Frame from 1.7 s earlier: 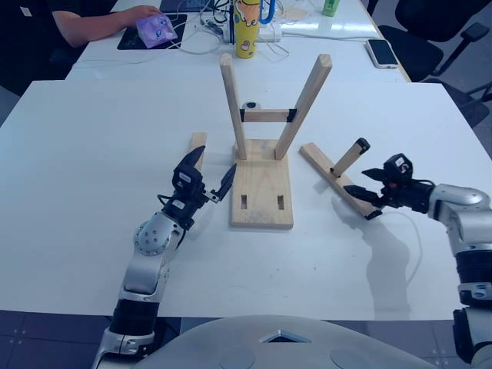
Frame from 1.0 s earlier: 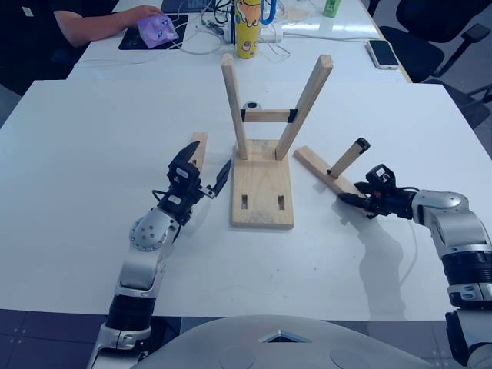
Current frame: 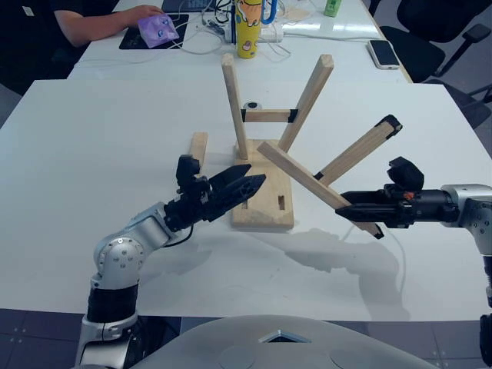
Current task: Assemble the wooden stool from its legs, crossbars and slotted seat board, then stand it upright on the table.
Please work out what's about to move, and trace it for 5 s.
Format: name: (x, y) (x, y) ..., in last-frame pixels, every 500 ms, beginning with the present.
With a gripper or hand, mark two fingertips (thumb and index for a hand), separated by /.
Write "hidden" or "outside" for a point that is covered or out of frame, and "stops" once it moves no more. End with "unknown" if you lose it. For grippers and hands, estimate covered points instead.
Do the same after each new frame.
wooden stool seat with two legs: (267, 151) (267, 151) (267, 151) (267, 151) (267, 151) (267, 151) (266, 142) (265, 136) stops
wooden leg with crossbar: (334, 176) (323, 182) (313, 188) (305, 189) (271, 177) (224, 147) (210, 133) (227, 141) (238, 147) (242, 151) (248, 154)
left gripper: (251, 165)/(266, 177) (258, 166)/(270, 175) (265, 167)/(274, 174) (265, 169)/(271, 173) (237, 161)/(242, 165) (194, 132)/(200, 137) (185, 119)/(194, 128) (206, 125)/(217, 140) (220, 130)/(229, 149) (223, 136)/(231, 155) (226, 145)/(235, 164)
right gripper: (335, 211)/(340, 195) (327, 218)/(330, 202) (318, 226)/(319, 208) (313, 224)/(311, 208) (312, 210)/(313, 193) (296, 218)/(303, 191) (291, 208)/(304, 180) (278, 185)/(291, 170) (267, 181)/(274, 176) (267, 183)/(270, 181) (266, 184)/(269, 182)

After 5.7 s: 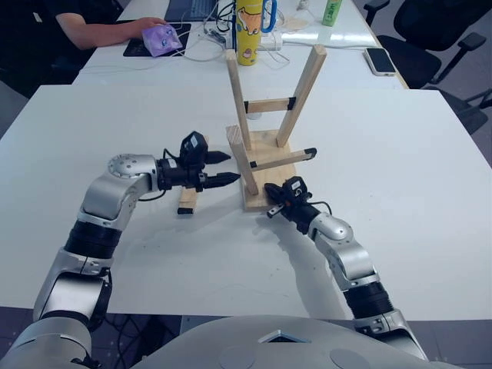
wooden stool seat with two legs: (271, 139) (271, 139) (269, 139) (273, 142) (270, 139) (261, 130) (260, 127) (259, 125) stops
wooden leg with crossbar: (257, 159) (258, 159) (256, 159) (258, 160) (255, 157) (242, 148) (240, 145) (237, 142) stops
slotted wooden leg: (192, 175) (192, 175) (192, 175) (192, 175) (192, 175) (189, 168) (173, 138) (157, 107) (155, 63) (258, 63) (301, 152)
left gripper: (231, 157)/(241, 176) (181, 136)/(198, 162) outside (264, 97)/(270, 101) (158, 112)/(172, 113) (184, 156)/(195, 154) (166, 139)/(181, 138) (148, 122)/(167, 122) (140, 83)/(164, 86) (224, 75)/(248, 92) (258, 165)/(268, 184)
right gripper: (264, 186)/(267, 184) (262, 185)/(265, 183) (259, 185)/(262, 183) (258, 188)/(260, 186) (255, 185)/(258, 183) (251, 177)/(253, 175) (275, 177)/(278, 175) (300, 176)/(303, 174) (322, 165)/(325, 163) (327, 147)/(330, 145) (327, 171)/(326, 163)
human hand: (158, 22)/(168, 23) (157, 20)/(166, 21) outside (158, 28)/(167, 29) (155, 20)/(162, 24) (146, 12)/(153, 20) (145, 9)/(150, 16) (143, 6)/(148, 13) outside (149, 2)/(156, 4) (151, 2)/(158, 4)

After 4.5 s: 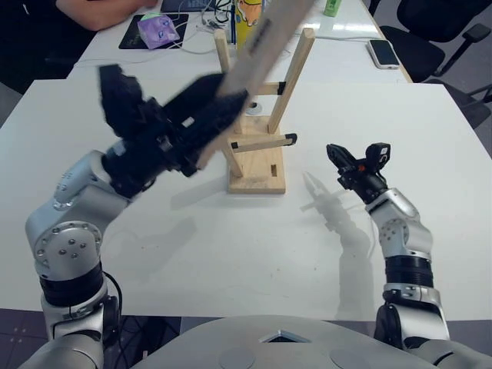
slotted wooden leg: (258, 63) (301, 152) (287, 169) (291, 182) (307, 181) (331, 172) (355, 163) (358, 160) (353, 138) (350, 132) (346, 131)
left gripper: (224, 75)/(248, 92) (258, 165)/(268, 184) (253, 177)/(260, 192) (257, 187)/(264, 202) (260, 187)/(268, 205) (261, 182)/(270, 204) (262, 176)/(273, 203) (259, 171)/(269, 198) (245, 178)/(254, 206) (243, 174)/(252, 200) (256, 168)/(264, 194)
right gripper: (327, 147)/(330, 145) (327, 171)/(326, 163) (321, 158)/(324, 152) (316, 160)/(310, 155) (327, 158)/(318, 152) (349, 151)/(343, 146) (370, 145)/(368, 139) (372, 143)/(371, 137) (368, 121)/(368, 115) (366, 115)/(367, 110) (363, 114)/(365, 109)

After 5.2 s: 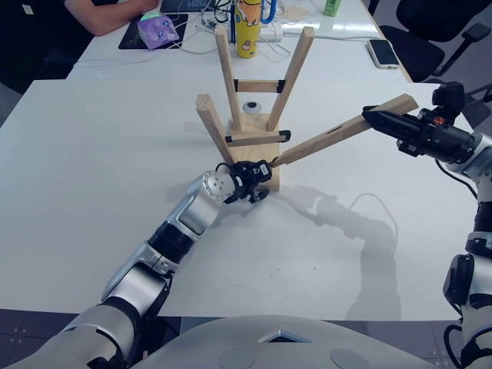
wooden stool seat with two legs: (258, 120) (255, 120) (250, 122) (247, 123) (250, 124) (250, 125) (243, 128) (238, 129) (236, 127) (234, 125) (233, 124)
wooden leg with crossbar: (231, 135) (229, 135) (216, 134) (208, 134) (213, 136) (214, 137) (206, 140) (198, 140) (196, 138) (194, 137) (192, 137)
slotted wooden leg: (345, 131) (343, 136) (328, 133) (311, 132) (295, 136) (283, 138) (273, 141) (264, 142) (262, 141) stops
left gripper: (262, 166)/(269, 191) (252, 171)/(259, 197) (239, 173)/(247, 200) (234, 175)/(242, 201) (240, 176)/(247, 201) (240, 176)/(248, 202) (235, 177)/(244, 202) (228, 177)/(239, 201) (221, 123)/(228, 136) (221, 100)/(226, 106) (234, 121)/(238, 126)
right gripper: (362, 114)/(364, 108) (358, 121)/(360, 115) (340, 119)/(343, 111) (317, 121)/(321, 109) (293, 130)/(296, 113) (275, 136)/(277, 117) (262, 138)/(265, 119) (251, 138)/(255, 119) (250, 138)/(254, 119) (248, 138)/(252, 118) (246, 138)/(250, 118)

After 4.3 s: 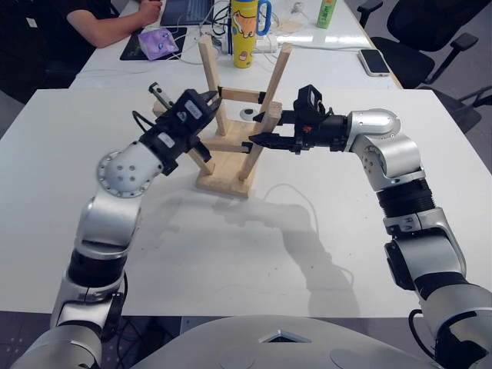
wooden stool seat with two legs: (235, 125) (233, 124) (231, 123) (231, 121) (236, 117) (241, 118) (248, 121) (255, 125) (255, 129) stops
wooden leg with crossbar: (195, 138) (193, 137) (191, 136) (191, 133) (194, 129) (203, 131) (216, 137) (230, 143) (228, 148) stops
slotted wooden leg: (261, 140) (259, 140) (258, 139) (257, 137) (261, 133) (271, 132) (286, 134) (301, 136) (302, 143) stops
left gripper: (216, 91)/(221, 98) (229, 113)/(234, 118) (242, 134)/(246, 138) (224, 36)/(229, 37) (143, 70)/(148, 70) (135, 105)/(139, 106) (175, 143)/(178, 144) (215, 180)/(217, 182) (197, 155)/(200, 157) (160, 102)/(164, 102) (160, 89)/(163, 89)
right gripper: (249, 138)/(253, 118) (247, 138)/(251, 118) (245, 138)/(248, 118) (242, 135)/(247, 115) (253, 143)/(262, 121) (262, 154)/(271, 136) (272, 168)/(277, 157) (281, 182)/(283, 178) (305, 159)/(307, 158) (353, 100)/(357, 99) (358, 84)/(362, 83)

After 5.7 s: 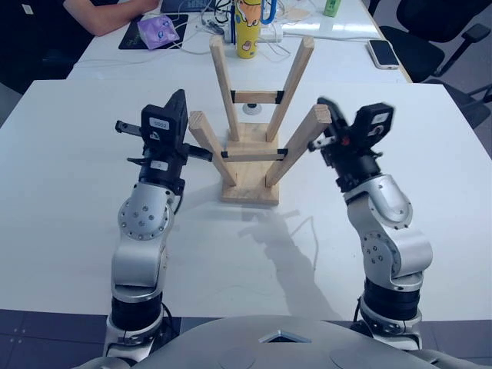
wooden leg with crossbar: (227, 148) (228, 149) (226, 148) (218, 148) (211, 148) (211, 148) (213, 147) (215, 146) (218, 145) (215, 144) (213, 143)
slotted wooden leg: (299, 145) (301, 145) (298, 146) (290, 148) (284, 150) (282, 150) (284, 151) (286, 151) (288, 152) (285, 150) (283, 148)
left gripper: (180, 90)/(184, 90) (148, 128)/(152, 128) (233, 208)/(235, 210) (239, 196)/(242, 199) (244, 187)/(247, 189) (243, 187)/(245, 190) (242, 186)/(244, 189) (242, 185)/(244, 187) (241, 184)/(244, 186) (229, 199)/(231, 201) (221, 208)/(224, 210)
right gripper: (317, 100)/(321, 98) (298, 168)/(301, 165) (277, 194)/(278, 191) (272, 194)/(273, 191) (274, 185)/(275, 183) outside outside outside (272, 48)/(276, 45) (271, 102)/(274, 99) (270, 135)/(272, 132)

